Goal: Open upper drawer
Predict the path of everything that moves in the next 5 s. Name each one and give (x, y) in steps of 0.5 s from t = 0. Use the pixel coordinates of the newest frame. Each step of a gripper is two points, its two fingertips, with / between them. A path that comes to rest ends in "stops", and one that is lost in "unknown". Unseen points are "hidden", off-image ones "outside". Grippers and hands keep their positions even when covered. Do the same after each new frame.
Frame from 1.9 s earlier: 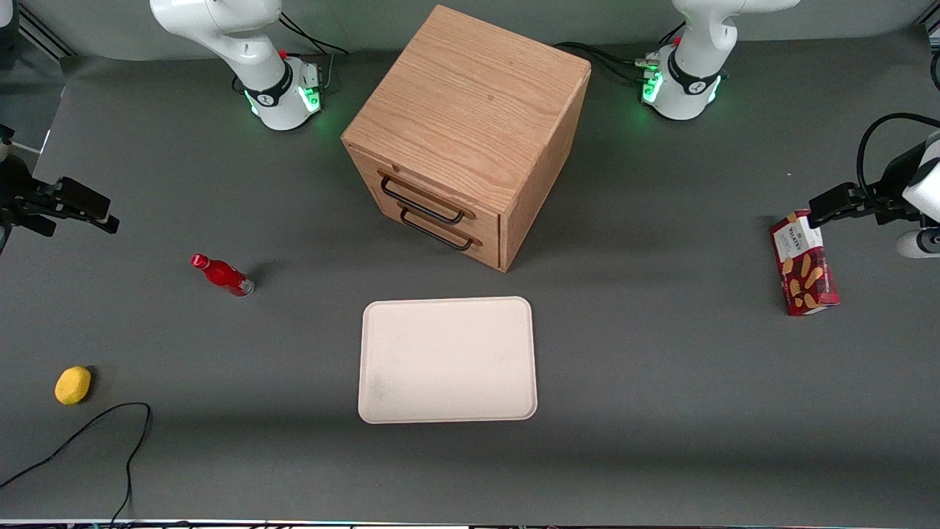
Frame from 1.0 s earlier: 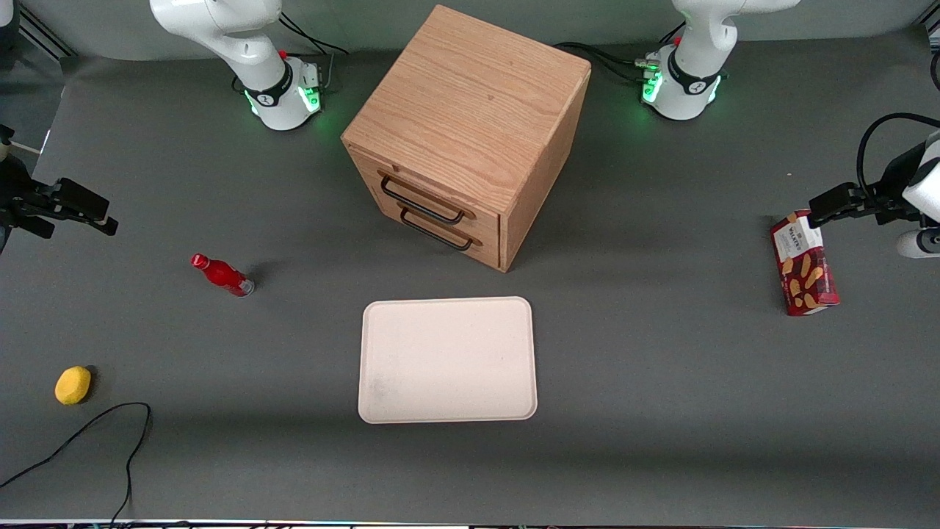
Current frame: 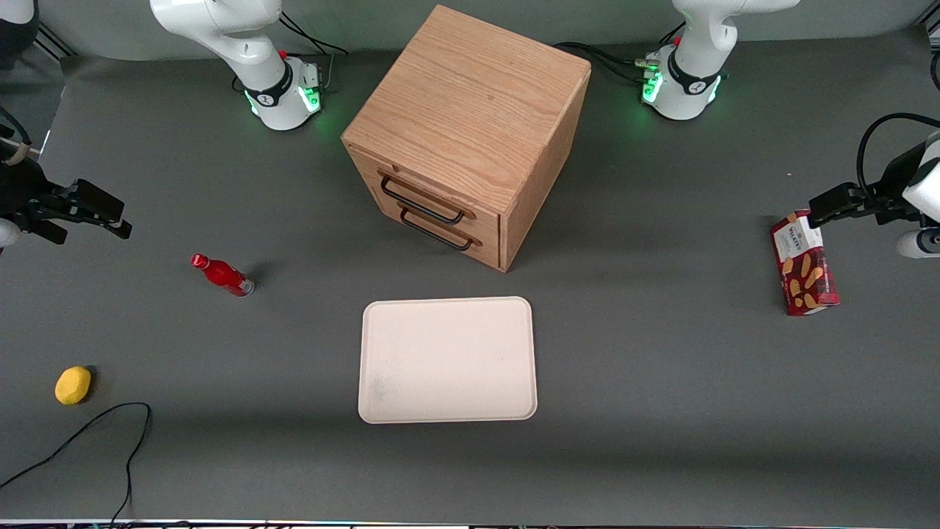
gripper: (70, 240)/(129, 235) (113, 269)/(172, 259) (225, 286)/(280, 265) (298, 263)/(350, 234) (343, 250)/(382, 211) (371, 234)/(403, 191) (375, 220)/(403, 177) (364, 226)/(393, 183) (378, 217)/(405, 172) (382, 219)/(409, 173) (388, 227)/(414, 183)

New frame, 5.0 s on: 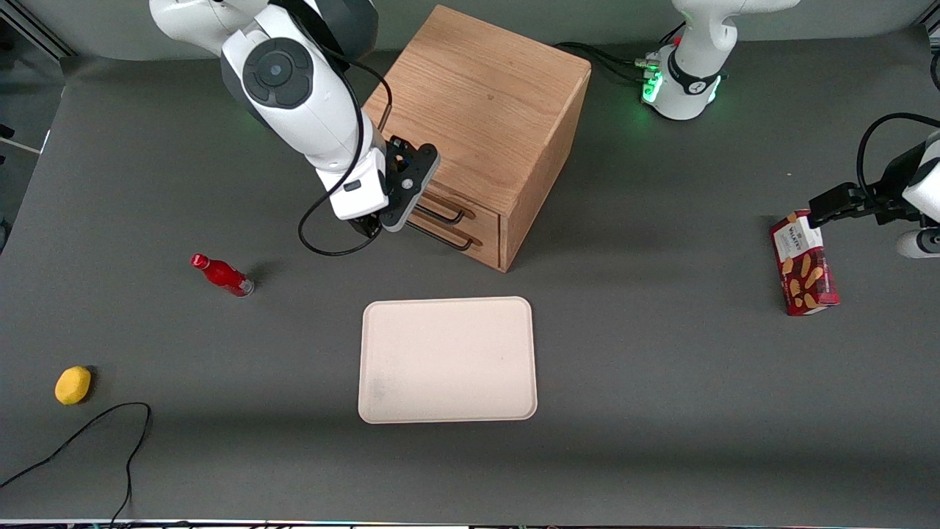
wooden upper drawer with black handle: (466, 137) (466, 137) (466, 137) (465, 137) (464, 139) (462, 141) (460, 144) (456, 151) (451, 159) (445, 168) (440, 177)
gripper: (388, 227)/(414, 182) (392, 235)/(418, 192) (393, 241)/(418, 200) (394, 243)/(419, 203) (394, 246)/(419, 207) (392, 252)/(416, 213) (394, 256)/(417, 217) (384, 264)/(409, 225) (384, 271)/(409, 232) (378, 284)/(404, 244) (370, 295)/(396, 256)

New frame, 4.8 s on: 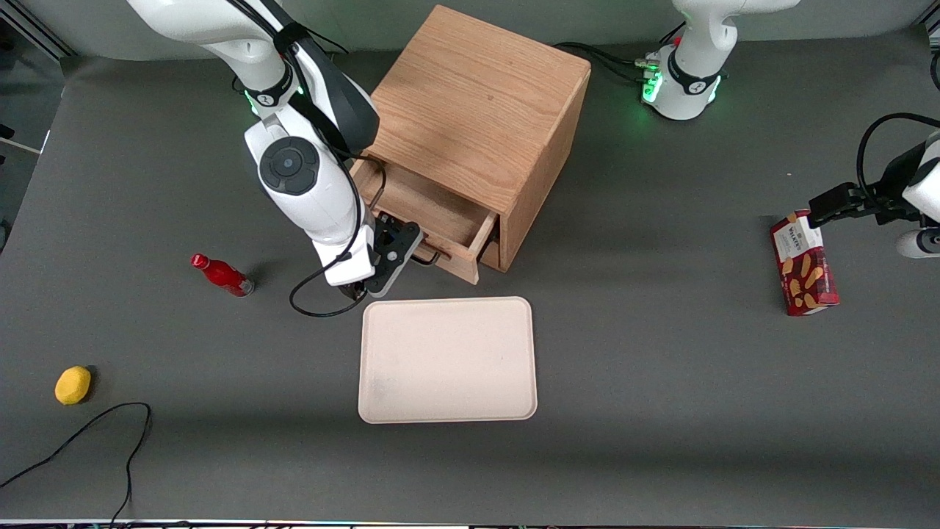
wooden upper drawer with black handle: (442, 173) (438, 181) (433, 188) (429, 196) (423, 205) (420, 210) (415, 218) (411, 225) (408, 231) (403, 237) (399, 243)
gripper: (371, 291)/(398, 252) (366, 302)/(393, 262) (359, 309)/(387, 269) (350, 315)/(380, 276) (338, 323)/(368, 284) (338, 327)/(368, 287) (330, 337)/(361, 298) (329, 341)/(360, 302) (322, 350)/(354, 310) (318, 353)/(350, 313) (311, 362)/(343, 322)

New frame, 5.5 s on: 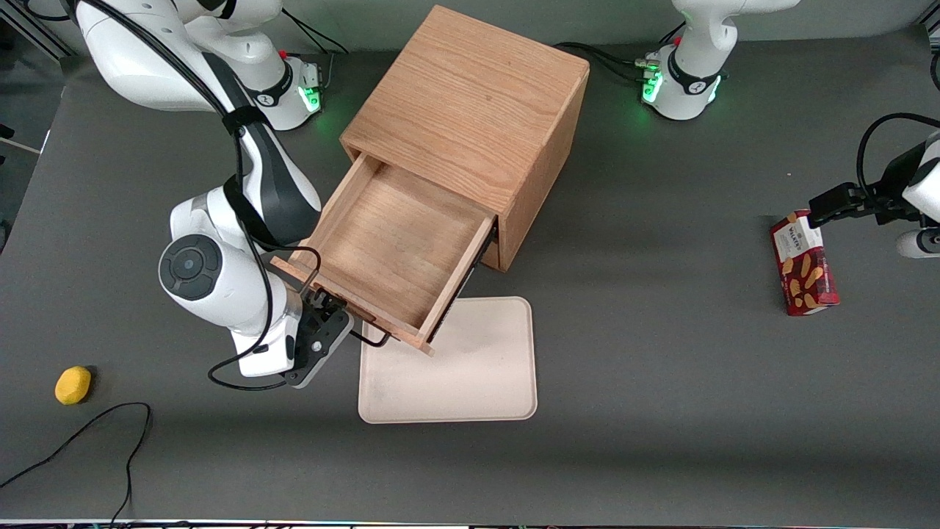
gripper: (309, 365)/(341, 325) (307, 366)/(339, 326) (294, 360)/(327, 320) (271, 350)/(308, 306) (223, 326)/(270, 279) (155, 294)/(216, 251) (134, 241)/(203, 224) (116, 208)/(179, 209) (62, 213)/(121, 222) (39, 219)/(98, 225) (35, 235)/(94, 237)

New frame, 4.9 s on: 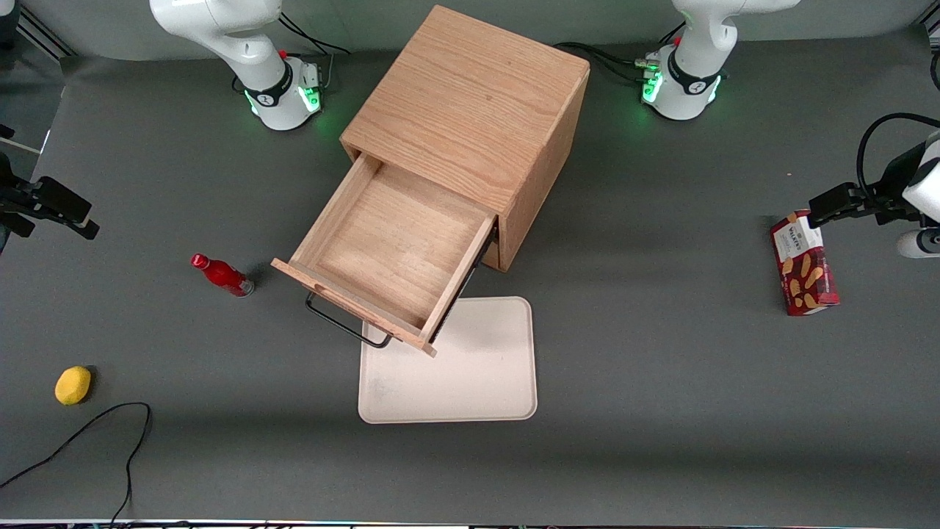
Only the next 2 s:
gripper: (35, 234)/(95, 236) (37, 236)/(97, 237) (43, 237)/(102, 238) (49, 233)/(108, 233) (61, 220)/(119, 220)

